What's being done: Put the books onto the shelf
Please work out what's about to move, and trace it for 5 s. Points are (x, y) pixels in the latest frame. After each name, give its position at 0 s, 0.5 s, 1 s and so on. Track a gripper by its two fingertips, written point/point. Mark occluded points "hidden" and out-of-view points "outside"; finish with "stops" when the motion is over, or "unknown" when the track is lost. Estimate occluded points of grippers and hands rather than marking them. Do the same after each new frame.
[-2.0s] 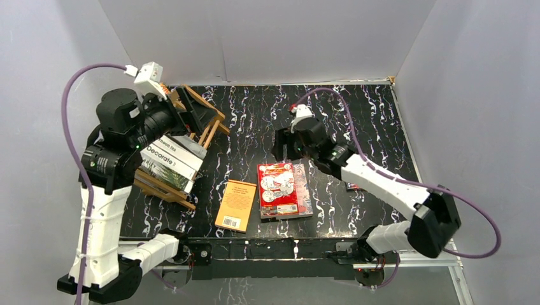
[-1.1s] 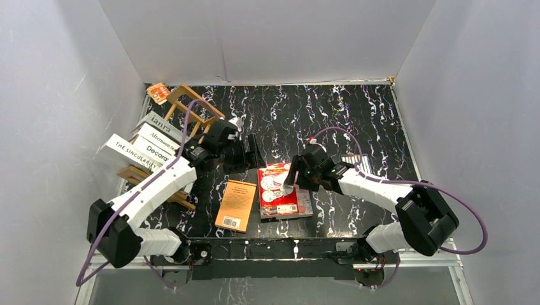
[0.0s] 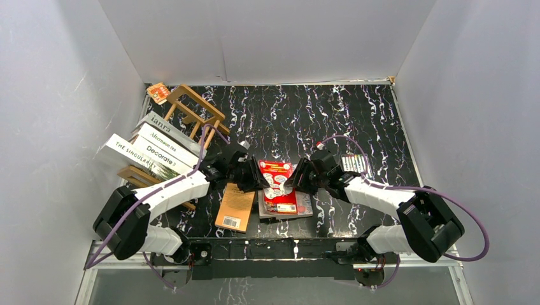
red comic book: (278, 188) (276, 189) (274, 188) (270, 179) (274, 173) (276, 166) (273, 150) (269, 123) (268, 120) (266, 117) (265, 113)
robot's left gripper: (264, 188)/(269, 186) (263, 193)/(271, 189) (265, 190)/(266, 189) (267, 177)/(267, 177) (271, 171)/(271, 170) (265, 168)/(273, 162) (247, 145)/(263, 136) (259, 127)/(269, 122) (259, 124)/(262, 121) (257, 119)/(258, 119) (260, 114)/(261, 114)
robot's right gripper: (285, 184)/(294, 188) (283, 184)/(292, 189) (282, 185)/(293, 191) (283, 183)/(293, 190) (281, 182)/(285, 187) (285, 179)/(286, 180) (282, 158)/(284, 159) (278, 140)/(279, 139) (277, 139)/(277, 139) (279, 138)/(279, 135) (274, 134)/(274, 133)

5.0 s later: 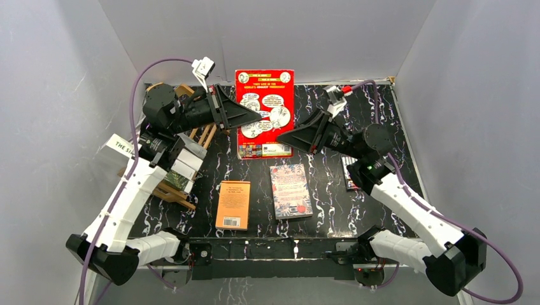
red comic book: (265, 114) (257, 104) (241, 99) (210, 107) (188, 114) (182, 121) (181, 127) stops
robot's left gripper: (260, 115)/(261, 115) (239, 111)/(252, 110) (143, 105)/(164, 98) (158, 105)/(181, 98) (156, 108)/(180, 101) (163, 109)/(187, 101) (166, 109)/(190, 100) (167, 109)/(191, 101) (167, 109)/(191, 101) (166, 111)/(190, 102) (177, 120)/(203, 115)
robot's right gripper: (276, 136)/(276, 133) (271, 132)/(271, 131) (255, 120)/(257, 118) (224, 119)/(226, 117) (205, 132)/(207, 129) (197, 135)/(199, 132) (195, 139)/(196, 136) (193, 141)/(196, 135) (194, 139)/(197, 133) (215, 128)/(223, 119) (297, 138)/(312, 135)

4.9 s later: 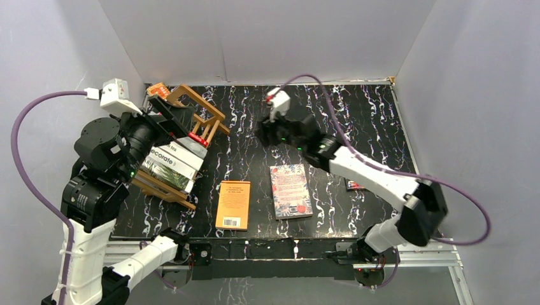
white floral book: (290, 191) (290, 191) (290, 191) (290, 191) (291, 191) (292, 191) (293, 190) (293, 190) (293, 191) (292, 178) (291, 172)
robot's left gripper: (166, 115)/(192, 107) (203, 123)/(227, 120) (254, 169)/(274, 167) (266, 192)/(280, 190) (274, 196)/(283, 194) (277, 193)/(283, 192) (285, 191)/(289, 189) (279, 194)/(284, 191) (280, 191)/(282, 190) (282, 173)/(283, 172) (279, 169)/(280, 168)
robot's right gripper: (255, 132)/(267, 124) (309, 162)/(325, 163) (304, 186)/(319, 191) (304, 186)/(314, 190) (302, 190)/(311, 193) (302, 192)/(310, 195) (302, 192)/(310, 195) (302, 192)/(309, 195) (299, 189)/(310, 193) (300, 183)/(309, 195) (299, 180)/(302, 188)

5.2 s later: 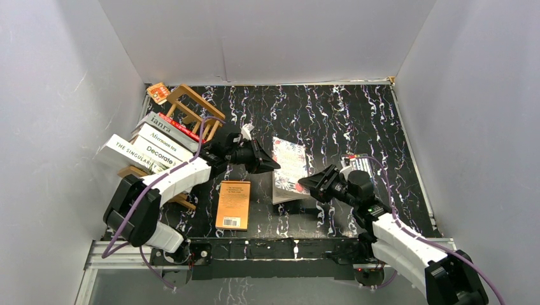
white floral book: (290, 170) (286, 167) (282, 162) (278, 148) (273, 132) (272, 127) (271, 124) (270, 123) (271, 121) (271, 115) (259, 112)
robot's left gripper: (279, 168)/(280, 167) (275, 172)/(276, 171) (268, 178)/(281, 167) (267, 170)/(279, 158) (275, 149)/(279, 140) (268, 140)/(275, 133) (263, 142)/(272, 136) (272, 141)/(275, 135) (265, 133)/(266, 133) (266, 126)/(267, 126) (259, 127)/(264, 127)
robot's right gripper: (299, 180)/(302, 187) (301, 180)/(303, 183) (298, 175)/(299, 177) (297, 165)/(297, 167) (295, 146)/(295, 148) (297, 141)/(296, 141) (295, 136)/(294, 137) (293, 135)/(292, 135) (295, 135)/(294, 135) (288, 135)/(288, 134) (285, 139)/(285, 138)

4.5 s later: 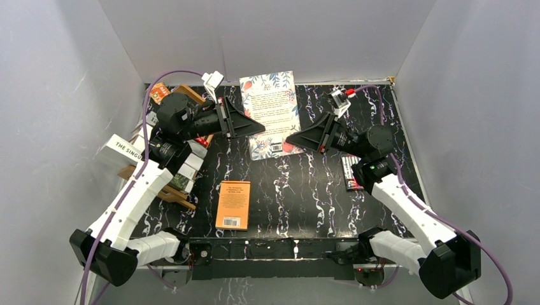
white floral book: (271, 115) (259, 112) (246, 108) (233, 104) (210, 103) (192, 102) (186, 110) (185, 116) (186, 121) stops
robot's left gripper: (264, 128)/(265, 128) (250, 124)/(261, 123) (200, 111)/(222, 109) (178, 108)/(203, 105) (159, 100)/(186, 97) (164, 88)/(192, 84) (177, 84)/(204, 80) (189, 83)/(215, 79) (191, 84)/(216, 79) (191, 84)/(217, 80) (188, 90)/(214, 86)
robot's right gripper: (286, 137)/(285, 137) (284, 140)/(284, 139) (279, 120)/(282, 118) (247, 125)/(251, 121) (218, 118)/(221, 113) (209, 117)/(212, 112) (205, 121)/(208, 117) (198, 124)/(200, 120) (197, 134)/(200, 130) (196, 136)/(200, 129) (206, 127)/(212, 118)

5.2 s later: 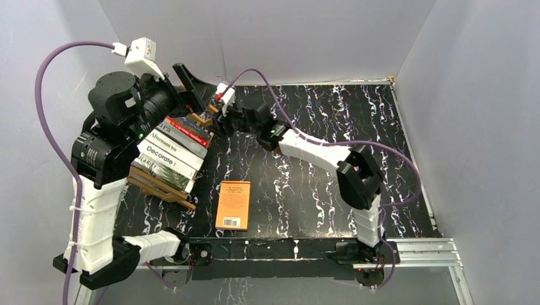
orange paperback book: (233, 205) (233, 205) (233, 205) (233, 205) (239, 205) (254, 204) (257, 204) (258, 203) (259, 199) (261, 194) (262, 188)
robot's left gripper: (188, 90)/(214, 86) (195, 116)/(221, 115) (211, 162)/(233, 160) (217, 187)/(240, 186) (212, 203)/(236, 200) (230, 205)/(251, 201) (242, 205)/(255, 203) (245, 197)/(255, 196) (245, 200)/(253, 197) (250, 202)/(256, 199) (250, 197)/(251, 197)
robot's right gripper: (206, 127)/(212, 118) (238, 156)/(248, 147) (261, 191)/(272, 190) (262, 197)/(274, 199) (262, 197)/(273, 200) (263, 197)/(275, 200) (265, 200)/(276, 204) (263, 200)/(273, 204) stops

